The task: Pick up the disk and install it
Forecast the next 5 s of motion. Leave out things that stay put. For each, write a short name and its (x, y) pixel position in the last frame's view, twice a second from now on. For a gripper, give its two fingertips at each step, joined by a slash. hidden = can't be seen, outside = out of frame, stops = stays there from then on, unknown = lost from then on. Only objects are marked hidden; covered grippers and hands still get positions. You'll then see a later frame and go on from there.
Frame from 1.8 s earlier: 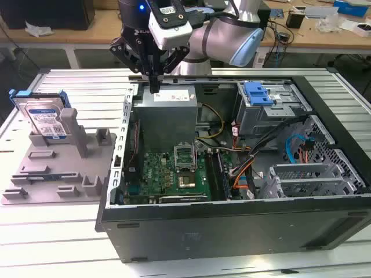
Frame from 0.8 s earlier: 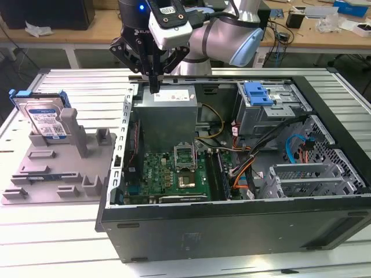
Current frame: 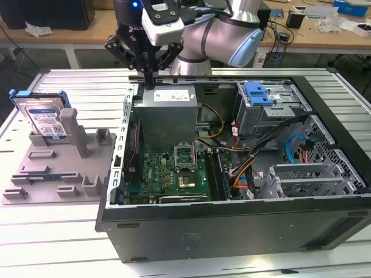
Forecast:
gripper: (152, 90)/(152, 90) (139, 85)/(139, 85) (128, 82)/(128, 82) (118, 80)/(118, 80) (106, 78)/(106, 78) (94, 76)/(94, 76) (82, 74)/(82, 74) (70, 72)/(70, 72) (59, 70)/(59, 70) (49, 68)/(49, 68) (42, 67)/(42, 67)

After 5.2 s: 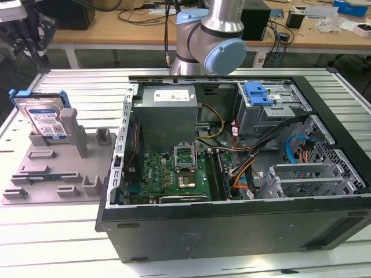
gripper: (42, 67)/(42, 67) (42, 67)/(42, 67) (42, 67)/(42, 67) (41, 67)/(41, 67) (42, 67)/(37, 68) (45, 66)/(31, 69) (44, 66)/(29, 69) (44, 66)/(27, 70) stops

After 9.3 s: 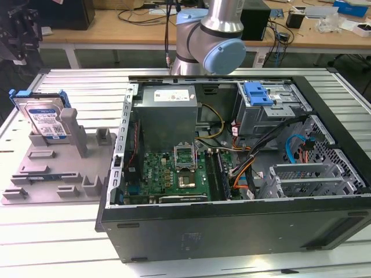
gripper: (37, 68)/(29, 76) (36, 68)/(29, 76) (35, 68)/(28, 76) (31, 69)/(25, 77) (29, 69)/(23, 77) (26, 70)/(20, 78) (25, 72)/(19, 80) (25, 74)/(19, 83) (25, 76)/(19, 84) (24, 78)/(18, 86) (24, 81)/(17, 89)

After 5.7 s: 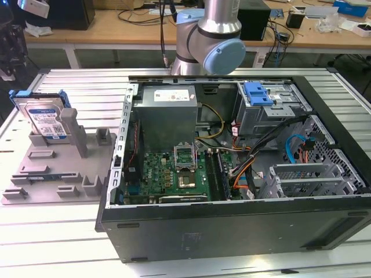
gripper: (24, 82)/(18, 91) (25, 83)/(19, 91) (26, 84)/(20, 92) (26, 84)/(20, 92) (26, 84)/(20, 92) (27, 84)/(21, 92) (28, 86)/(22, 95) (29, 88)/(23, 97) stops

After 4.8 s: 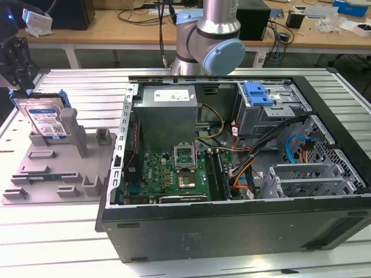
gripper: (29, 91)/(23, 99) (29, 91)/(23, 100) (29, 92)/(23, 101) (29, 92)/(22, 101) (29, 93)/(22, 101) (29, 93)/(23, 102) (30, 94)/(23, 103) (30, 96)/(24, 104) (31, 97)/(25, 106) stops

